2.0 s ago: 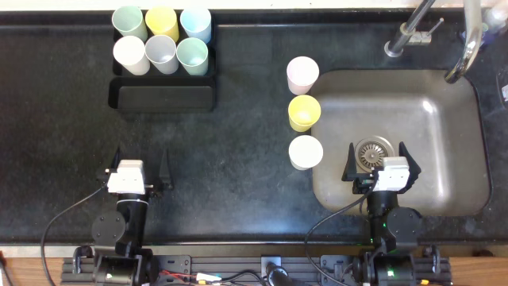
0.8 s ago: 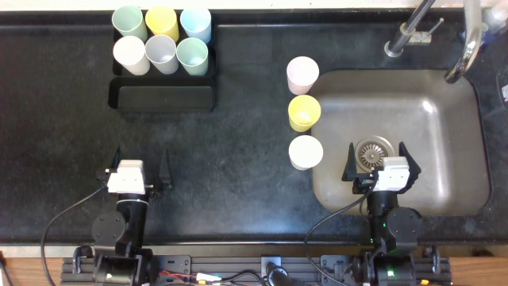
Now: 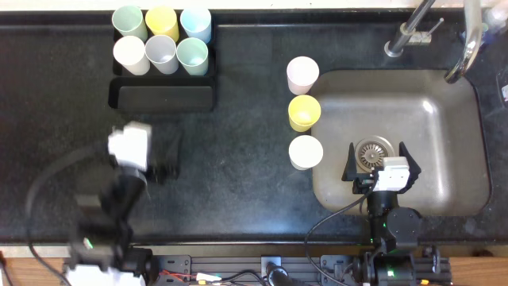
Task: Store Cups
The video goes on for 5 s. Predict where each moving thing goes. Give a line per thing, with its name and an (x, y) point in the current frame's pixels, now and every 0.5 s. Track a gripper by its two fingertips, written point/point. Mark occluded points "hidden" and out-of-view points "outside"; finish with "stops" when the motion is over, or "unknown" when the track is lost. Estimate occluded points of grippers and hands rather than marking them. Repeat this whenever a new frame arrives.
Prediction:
pink cup: (302, 75) (302, 75) (302, 75) (302, 75) (302, 75) (279, 60) (168, 18) (113, 85) (121, 83) (122, 84) (123, 86)
left gripper: (133, 122)/(181, 129) (226, 0)/(260, 17) (276, 49)/(306, 64) (272, 59)/(300, 68) (281, 68)/(298, 75) (263, 54)/(272, 58) (152, 19)/(156, 22) (101, 81)/(105, 83) (108, 82)/(112, 84) (110, 82)/(115, 85) (112, 82)/(117, 85)

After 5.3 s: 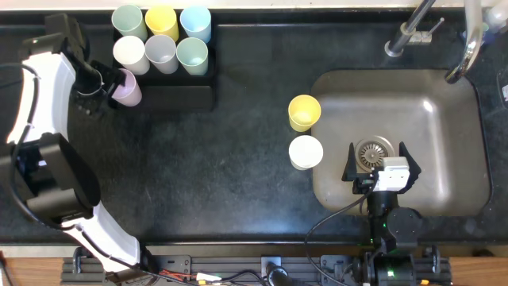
yellow cup: (304, 113) (304, 113) (304, 113) (302, 113) (297, 112) (228, 82) (170, 75) (158, 83) (156, 81) (157, 86) (157, 87)
left gripper: (113, 83)/(119, 85) (151, 52)/(170, 67) (261, 91)/(282, 106) (287, 106)/(299, 116) (285, 110)/(290, 113) (215, 79)/(219, 83) (157, 73)/(161, 76) (146, 80)/(150, 84) (144, 79)/(148, 83) (147, 83)/(151, 86) (140, 81)/(156, 89)

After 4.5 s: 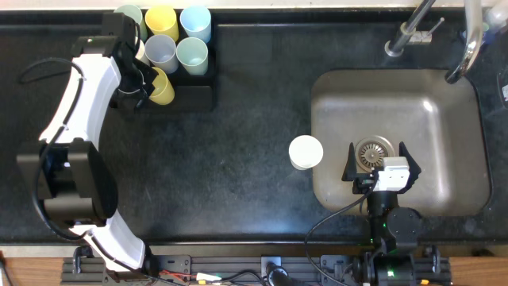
left gripper: (147, 83)/(151, 86) (140, 81)/(156, 89) (127, 110)/(144, 130) (115, 132)/(139, 155) (109, 130)/(160, 133) (125, 145)/(171, 148) stops
right gripper: (352, 143)/(402, 141) (352, 143)/(402, 141) (352, 143)/(402, 141) (352, 143)/(402, 141) (352, 143)/(402, 141) (352, 143)/(402, 141) (352, 143)/(402, 141) (351, 143)/(400, 141) (345, 151)/(387, 138) (328, 158)/(357, 133) (310, 151)/(329, 132)

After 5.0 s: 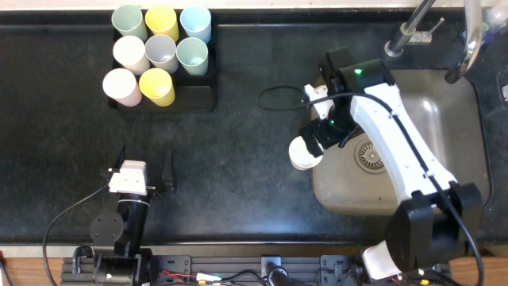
white cup: (306, 153) (307, 151) (301, 144) (251, 89) (203, 71) (192, 84) (193, 90) (196, 94) stops
right gripper: (310, 151)/(329, 132) (312, 143)/(320, 135) (307, 135)/(310, 131) (260, 83)/(264, 80) (210, 70)/(214, 67) (199, 82)/(203, 79) (198, 87)/(202, 83) (201, 91)/(205, 88) (197, 97)/(211, 85) (198, 72)/(220, 54) (318, 83)/(351, 66)

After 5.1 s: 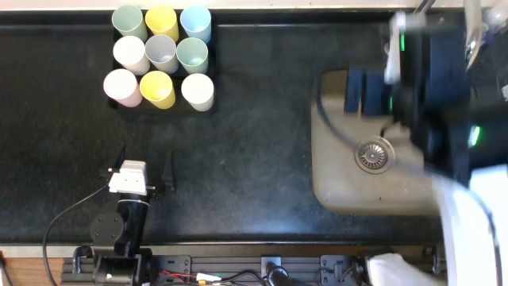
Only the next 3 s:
right gripper: (348, 87)/(383, 71) (376, 98)/(433, 107) (382, 116)/(435, 128) (384, 135)/(434, 150) (385, 137)/(433, 154) (366, 139)/(413, 147) (355, 140)/(401, 143)

